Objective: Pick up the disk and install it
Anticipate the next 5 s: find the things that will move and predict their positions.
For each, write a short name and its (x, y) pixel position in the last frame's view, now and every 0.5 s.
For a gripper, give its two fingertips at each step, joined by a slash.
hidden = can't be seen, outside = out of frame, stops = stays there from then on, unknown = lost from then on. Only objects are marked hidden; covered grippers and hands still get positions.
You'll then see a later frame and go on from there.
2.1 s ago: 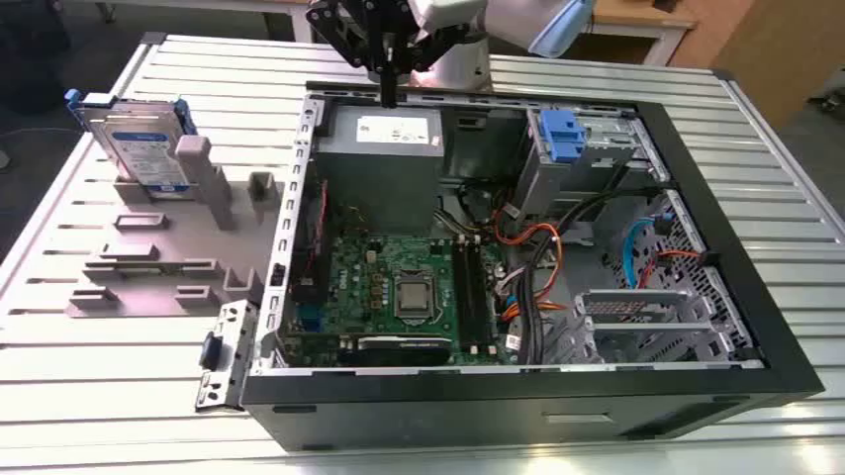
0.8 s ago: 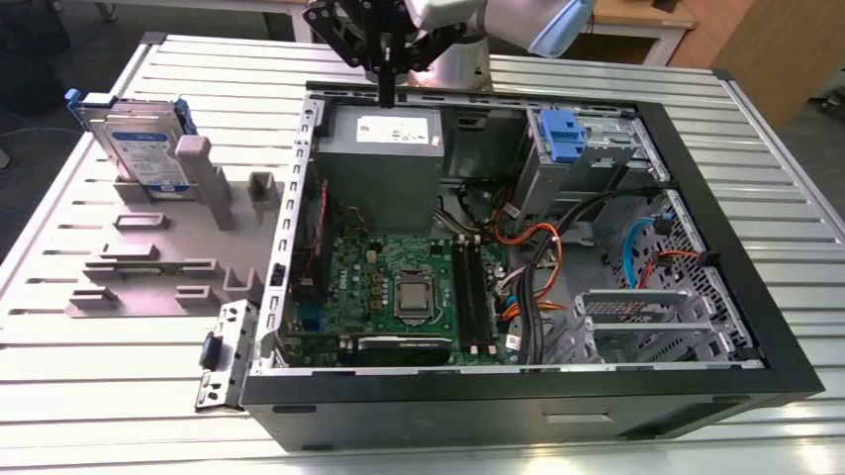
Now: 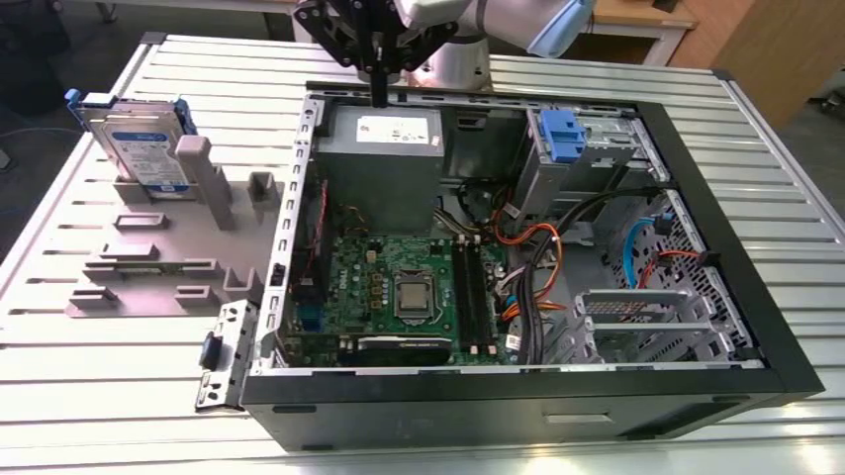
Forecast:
gripper: (381, 102)/(381, 102) (379, 102)/(379, 102) (378, 102)/(377, 102) (376, 102)/(375, 102) (366, 103)/(366, 103) (365, 103)/(364, 103) (361, 103)/(361, 103) (357, 103)/(356, 103) (354, 102)/(353, 102) stops

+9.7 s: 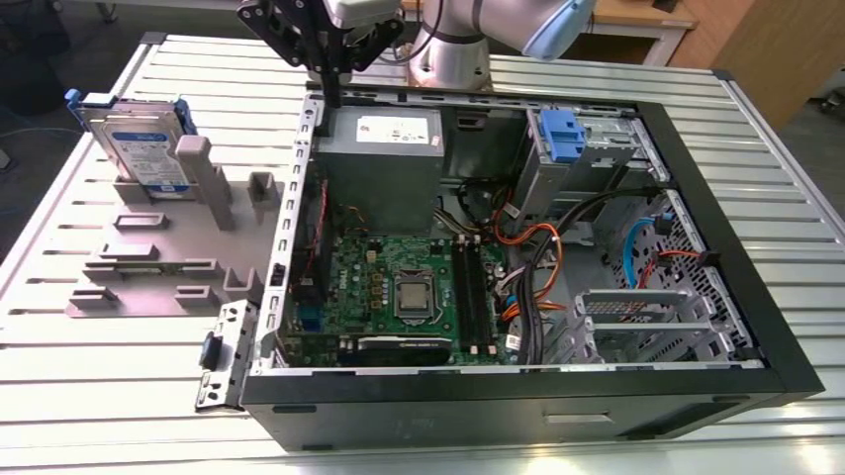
gripper: (336, 102)/(335, 102) (335, 102)/(334, 102) (334, 102)/(333, 102) (330, 101)/(329, 101) (327, 101)/(327, 101) (317, 101)/(316, 101) (315, 101)/(314, 101) (312, 101)/(311, 101) (308, 101)/(307, 101) stops

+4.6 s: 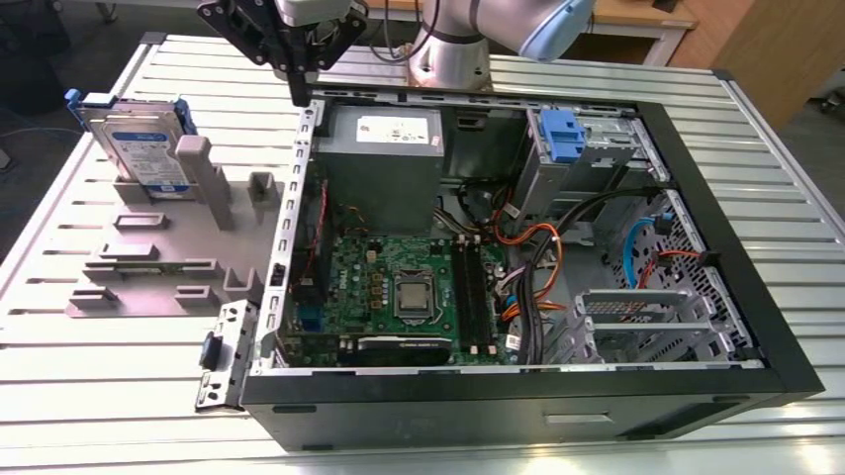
gripper: (305, 101)/(304, 100) (303, 100)/(302, 100) (301, 100)/(300, 100) (300, 100)/(299, 100) (298, 100)/(298, 100) (297, 100)/(297, 100) (293, 100)/(292, 100) stops

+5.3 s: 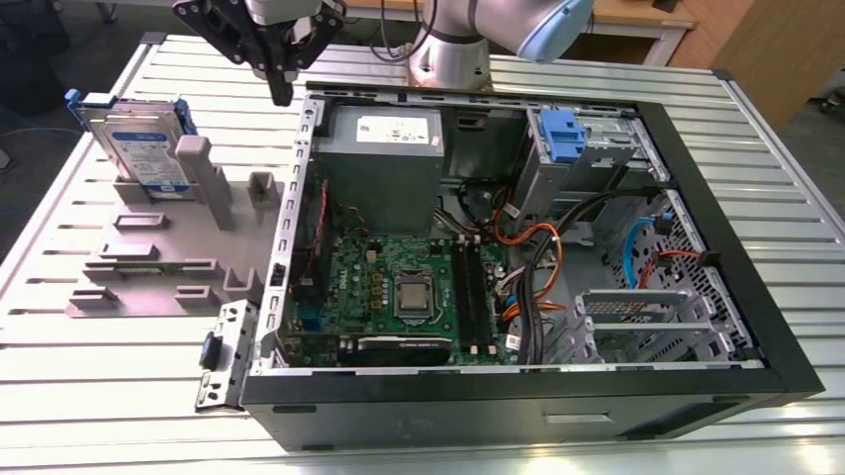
gripper: (286, 100)/(285, 100) (284, 100)/(284, 100) (282, 100)/(281, 100) (277, 99)/(276, 99) (273, 98)/(272, 98) (269, 97)/(268, 97) (267, 97)/(266, 97) (265, 97)/(265, 97) stops

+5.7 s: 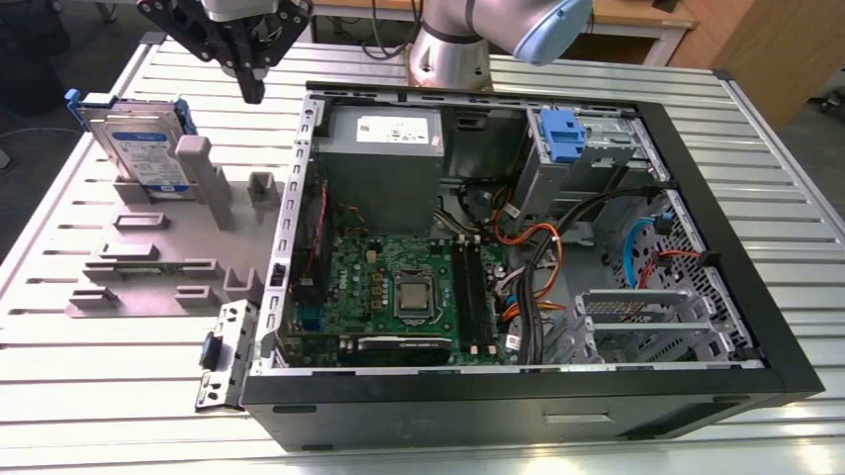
gripper: (258, 97)/(257, 97) (252, 97)/(251, 97) (243, 97)/(243, 97) (236, 96)/(236, 96) (230, 96)/(229, 96) (226, 96)/(225, 96) (222, 96)/(221, 96) (218, 96)/(217, 96) (213, 96)/(213, 96) (208, 95)/(207, 95) (199, 95)/(198, 95)

